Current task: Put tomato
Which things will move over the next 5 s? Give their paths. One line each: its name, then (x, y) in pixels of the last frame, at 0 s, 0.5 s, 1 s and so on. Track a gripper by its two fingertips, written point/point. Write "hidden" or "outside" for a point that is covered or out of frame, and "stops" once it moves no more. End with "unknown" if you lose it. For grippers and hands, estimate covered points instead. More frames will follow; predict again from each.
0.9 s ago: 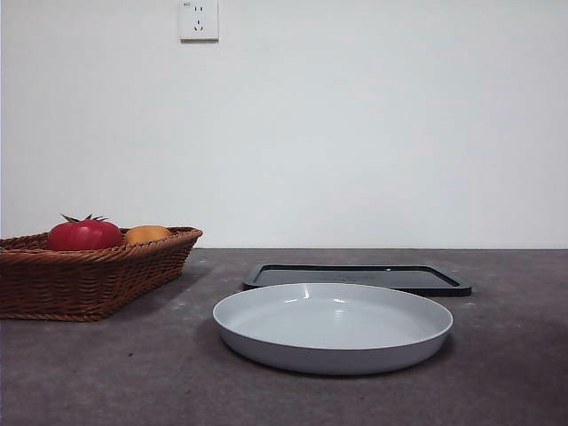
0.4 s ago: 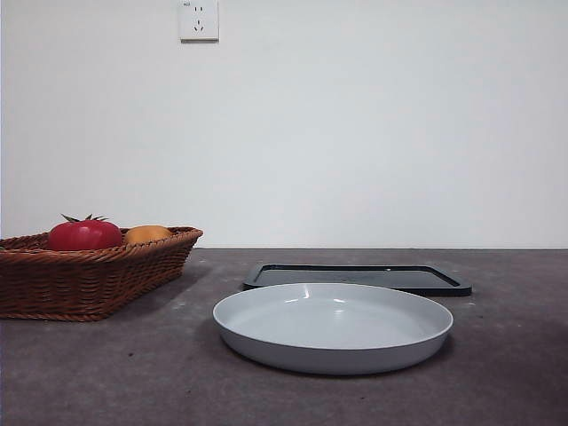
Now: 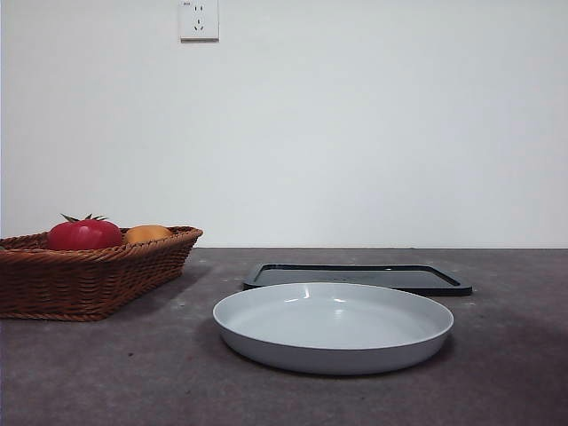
red tomato: (84, 246) (84, 246) (84, 246) (84, 246) (84, 246) (84, 246) (84, 246) (84, 246) (84, 246) (82, 246) (76, 178)
left gripper: outside outside outside outside (38, 56)/(47, 48) (23, 110)/(92, 24) (25, 87)/(101, 14) (28, 148)/(106, 134) (72, 210)/(137, 210) (58, 253)/(121, 253) (52, 197)/(120, 199)
right gripper: outside outside outside outside (481, 18)/(490, 29) (451, 0)/(520, 75) (448, 0)/(525, 77) (448, 0)/(526, 78) (451, 4)/(531, 82) (454, 12)/(538, 85) (469, 33)/(559, 87)

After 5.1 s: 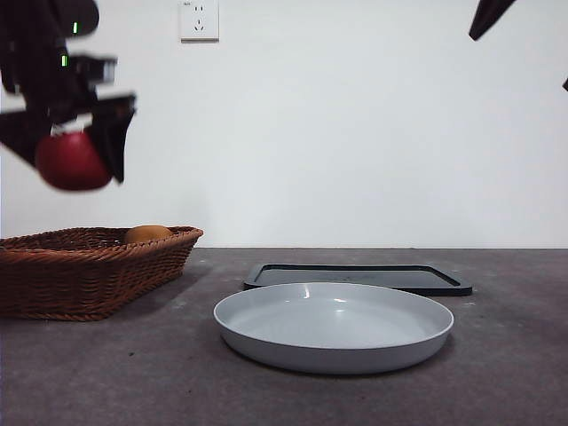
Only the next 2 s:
red tomato: (75, 160) (208, 107) (310, 223) (321, 284) (319, 285)
left gripper: (51, 180)/(121, 183) (197, 151)/(263, 135) (293, 253)/(366, 255) (302, 309)/(375, 318) (293, 300)/(385, 309)

